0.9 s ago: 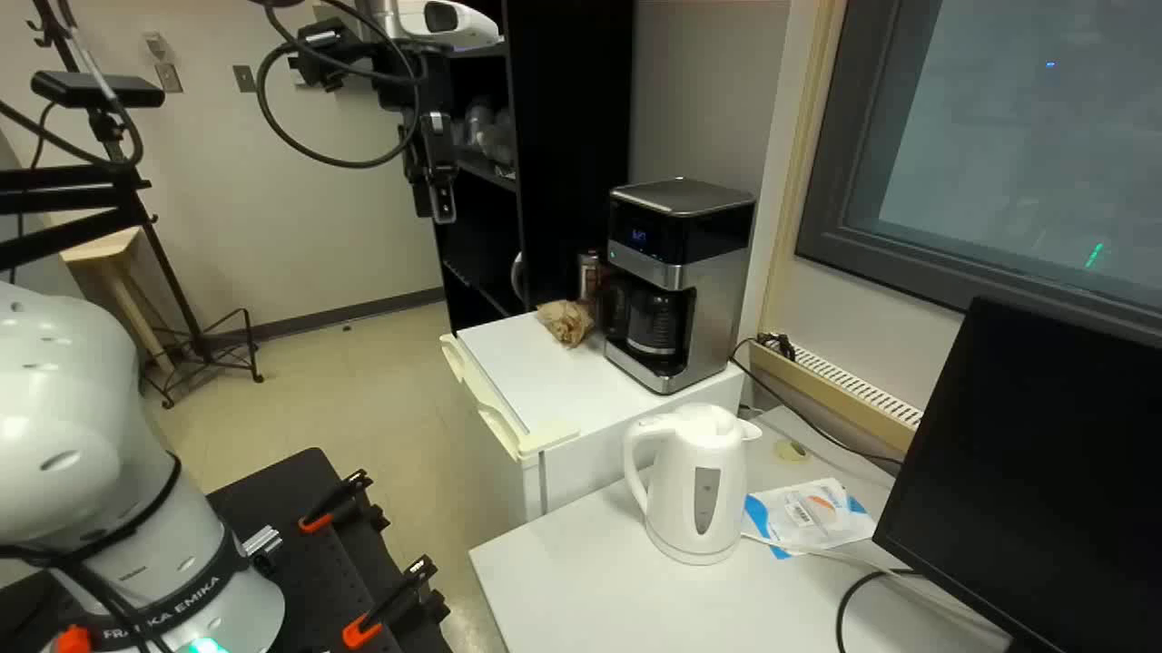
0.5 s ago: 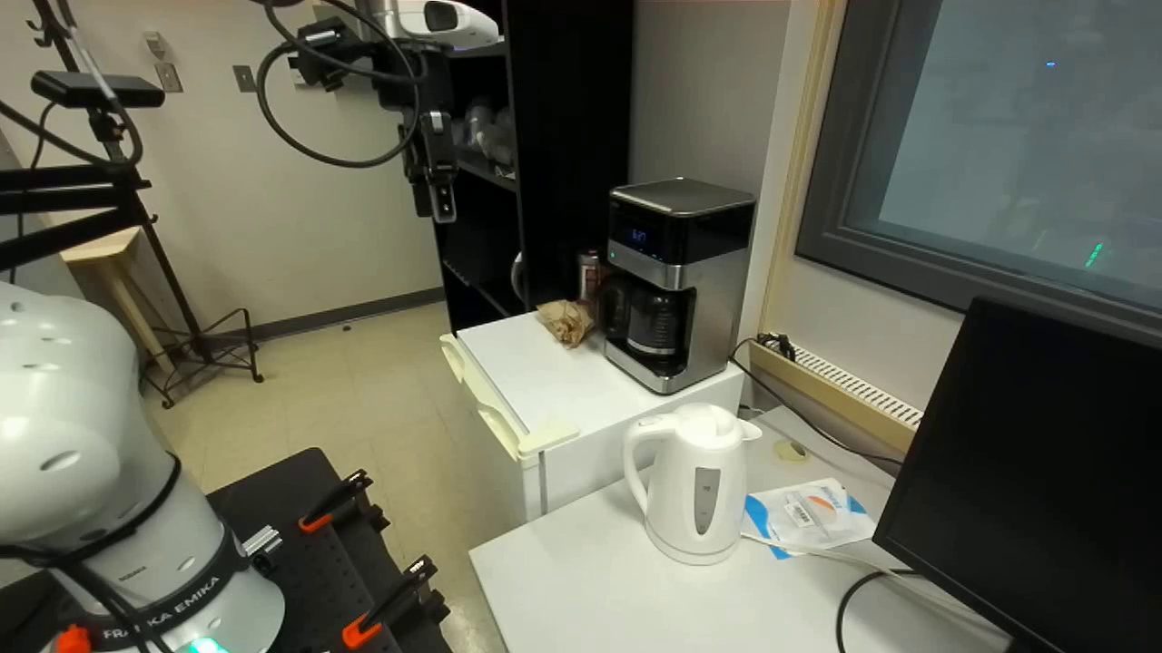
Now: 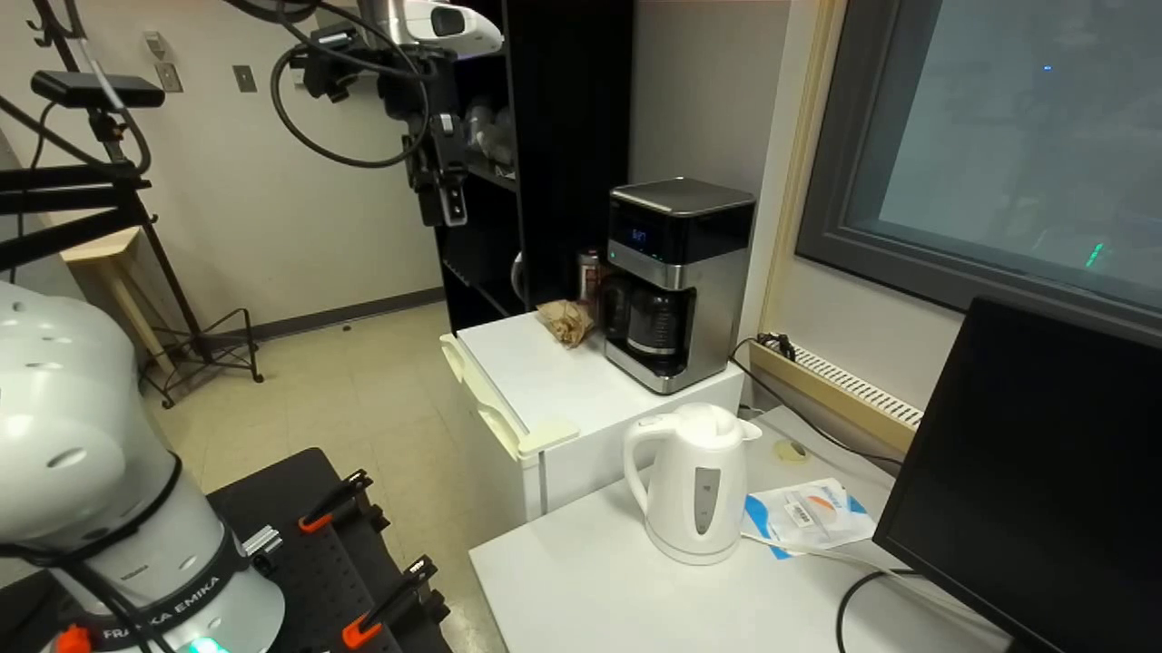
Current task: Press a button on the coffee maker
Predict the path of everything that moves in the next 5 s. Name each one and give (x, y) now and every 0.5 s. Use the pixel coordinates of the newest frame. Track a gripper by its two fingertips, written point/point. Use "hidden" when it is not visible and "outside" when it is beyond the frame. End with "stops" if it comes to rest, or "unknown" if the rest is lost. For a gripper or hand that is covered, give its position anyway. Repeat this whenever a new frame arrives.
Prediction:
gripper: (460, 224)/(439, 226) (518, 225)/(476, 243) (573, 234)/(525, 260) (588, 247)/(569, 261) (596, 256)/(596, 257) (618, 257)/(618, 257) (633, 261)/(633, 261) (640, 262)/(639, 263) stops

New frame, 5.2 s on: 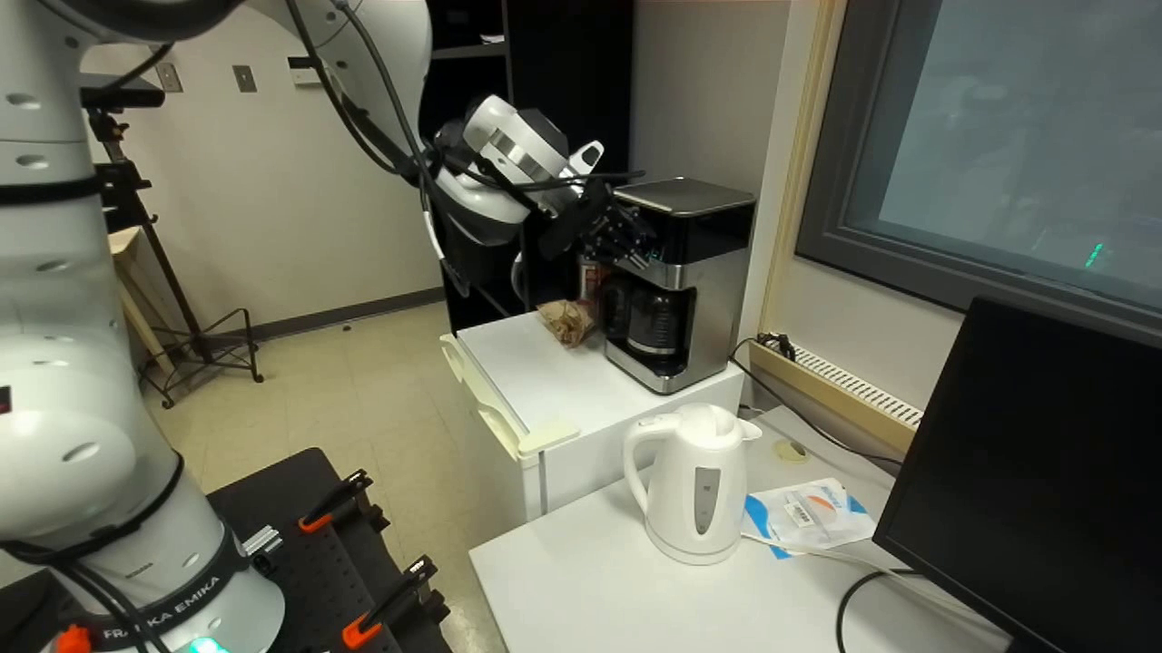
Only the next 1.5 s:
gripper: (646, 263)/(646, 264) (639, 264)/(639, 265) (621, 262)/(621, 263) (603, 267)/(602, 268)

